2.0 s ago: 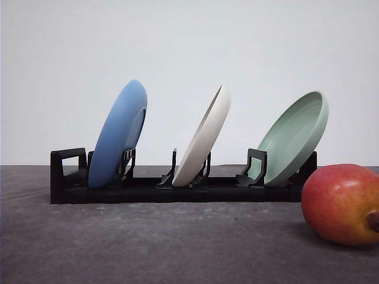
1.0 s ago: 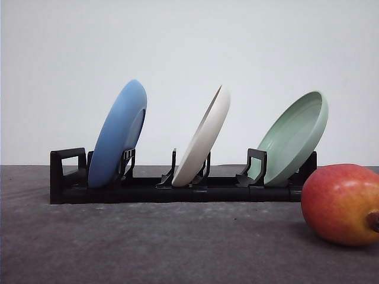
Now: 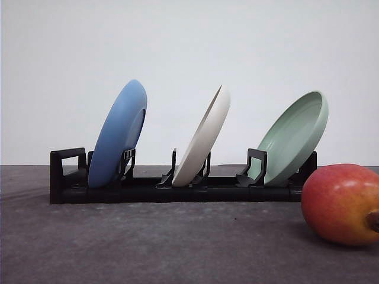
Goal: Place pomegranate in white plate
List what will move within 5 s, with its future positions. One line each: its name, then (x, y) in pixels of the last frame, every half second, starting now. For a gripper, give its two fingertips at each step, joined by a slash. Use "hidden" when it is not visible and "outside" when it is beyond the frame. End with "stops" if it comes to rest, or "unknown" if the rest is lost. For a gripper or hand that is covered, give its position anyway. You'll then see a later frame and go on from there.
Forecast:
white plate: (202, 136) (202, 136) (202, 136) (202, 136) (202, 135) (201, 135) (211, 88) (154, 33) (117, 66) (134, 205) (128, 234)
left gripper: outside outside (166, 36)/(213, 5) (178, 53)/(217, 30) (198, 82)/(223, 72) (218, 111)/(229, 114) (225, 54)/(236, 56) outside (145, 25)/(160, 37) (166, 213)/(175, 228) (159, 262)/(169, 280)

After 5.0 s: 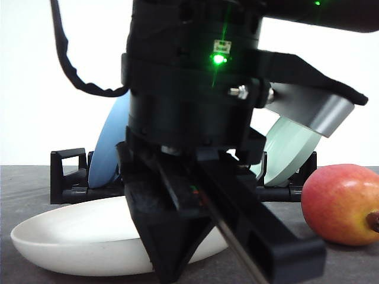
red pomegranate: (346, 205) (346, 205) (346, 205) (346, 205) (348, 205) (350, 205) (265, 151) (150, 180) (140, 197) (132, 201) (125, 201)
left gripper: (159, 262)/(169, 280) (146, 159)/(204, 220) outside outside outside outside outside outside outside outside outside
right gripper: outside outside outside (317, 79)/(374, 117) (313, 144)/(371, 158) (309, 209)/(367, 198) (224, 155)/(287, 152) (105, 182)/(181, 180) (93, 200)/(173, 195) (129, 115)/(205, 135) (176, 4)/(246, 55)

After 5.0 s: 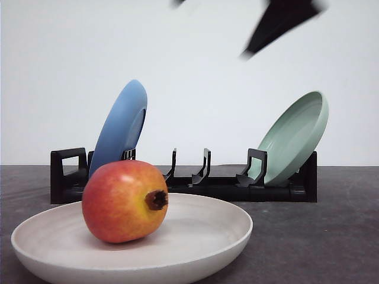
red pomegranate: (125, 201) (126, 203) (132, 204) stops

